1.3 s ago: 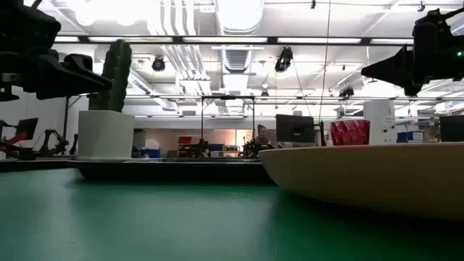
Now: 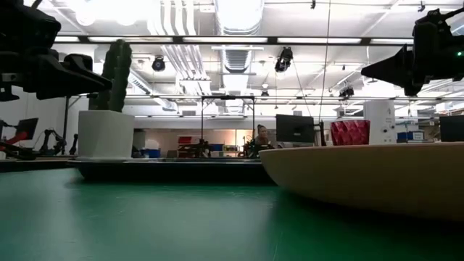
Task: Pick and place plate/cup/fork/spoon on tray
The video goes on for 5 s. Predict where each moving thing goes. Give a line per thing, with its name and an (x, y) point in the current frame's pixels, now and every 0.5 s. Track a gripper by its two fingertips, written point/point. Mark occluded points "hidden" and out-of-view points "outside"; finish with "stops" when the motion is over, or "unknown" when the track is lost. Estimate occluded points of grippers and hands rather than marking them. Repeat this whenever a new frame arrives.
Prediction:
left gripper: (106, 87)/(112, 83) (107, 83)/(113, 80) (109, 80)/(114, 77) (109, 52)/(114, 53) (101, 1)/(108, 3) (132, 0)/(140, 0) (194, 0)/(201, 0) (249, 23)/(258, 19) (284, 79)/(298, 67) (285, 121)/(301, 111) (281, 143)/(305, 130)
right gripper: (361, 73)/(362, 70) (361, 73)/(362, 69) (361, 72)/(362, 69) (361, 62)/(363, 58) (370, 23)/(373, 18) (376, 9)/(380, 4) (376, 8)/(380, 3) (376, 7)/(380, 2) (375, 9)/(379, 3) (372, 13)/(376, 7) (374, 9)/(378, 3)

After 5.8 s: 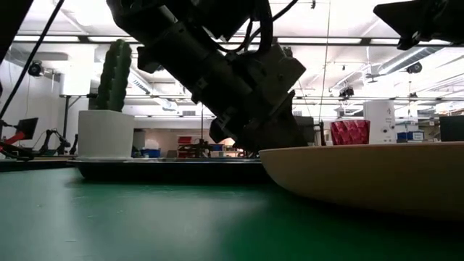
tan plate: (406, 180) (397, 184) (388, 184) (388, 164) (317, 55) (222, 119) (207, 140) (207, 144) (196, 152) (199, 157) (199, 158)
left gripper: (282, 163)/(311, 155) (289, 161)/(302, 154) (299, 151)/(304, 147) (304, 116)/(310, 112) (231, 51)/(237, 47) (175, 99)/(180, 96) (160, 121)/(165, 118) (160, 130)/(165, 126) (154, 130)/(166, 130) (167, 153)/(181, 150) (179, 147)/(190, 144)

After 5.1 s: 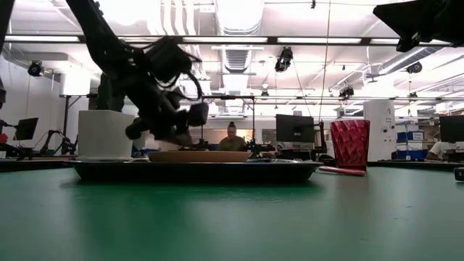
left gripper: (181, 146)/(192, 143) (190, 91)/(198, 88) (192, 46)/(198, 44) (183, 17)/(187, 14) (178, 14)/(183, 11) stops
right gripper: (373, 12)/(377, 7) (371, 11)/(376, 4) (362, 12)/(366, 6) (340, 17)/(342, 12) (335, 61)/(337, 55) (332, 104)/(334, 99) (341, 119)/(336, 115) (347, 128)/(339, 127) (347, 131)/(341, 130) (343, 131)/(340, 130) (337, 131)/(333, 129)

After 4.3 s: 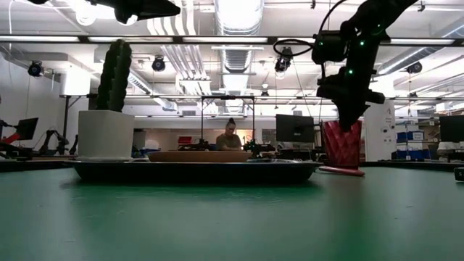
red faceted cup: (342, 146) (342, 145) (342, 145) (322, 134) (290, 116) (264, 105) (266, 122) (269, 128) (267, 132) stops
left gripper: (176, 14)/(181, 10) (176, 14)/(181, 10) (176, 14)/(181, 10) (176, 13)/(181, 10) (176, 13)/(181, 9) (176, 12)/(181, 9) (176, 12)/(181, 9) (176, 12)/(181, 9) (175, 10)/(180, 7) (172, 3)/(178, 2) (85, 47)/(94, 43)
right gripper: (346, 131)/(342, 130) (339, 131)/(336, 129) (333, 131)/(330, 129) (313, 117)/(311, 115) (283, 94)/(284, 92) (259, 80)/(262, 77) (259, 94)/(262, 90) (263, 98)/(266, 94) (269, 85)/(272, 80) (286, 41)/(287, 36) (302, 12)/(306, 9)

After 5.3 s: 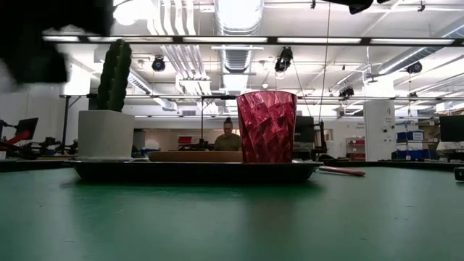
dark spoon: hidden hidden hidden hidden hidden (125, 2) (233, 3) (233, 4) (239, 4) (242, 10) (233, 17)
right gripper: (312, 0)/(319, 0) (316, 2)/(323, 0) (320, 7)/(325, 0) (321, 9)/(326, 2) (316, 9)/(322, 3) (297, 0)/(304, 0) outside outside outside outside outside

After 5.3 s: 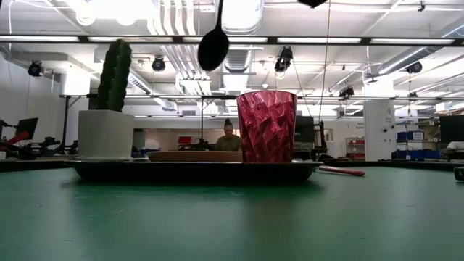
dark spoon: (218, 20) (215, 55) (242, 94) (236, 120) hidden hidden hidden hidden hidden hidden hidden
left gripper: outside outside (158, 37)/(163, 27) (154, 52)/(155, 42) (154, 52)/(155, 42) (156, 50)/(158, 40) (161, 46)/(163, 37) (176, 65)/(178, 57) stops
right gripper: (226, 0)/(232, 0) (207, 38)/(210, 33) (229, 84)/(234, 81) (221, 103)/(227, 101) (215, 106)/(223, 104) (232, 105)/(243, 103) (265, 103)/(277, 102) (267, 133)/(281, 132) (265, 156)/(278, 154) (262, 155)/(270, 154) (260, 143)/(264, 141)

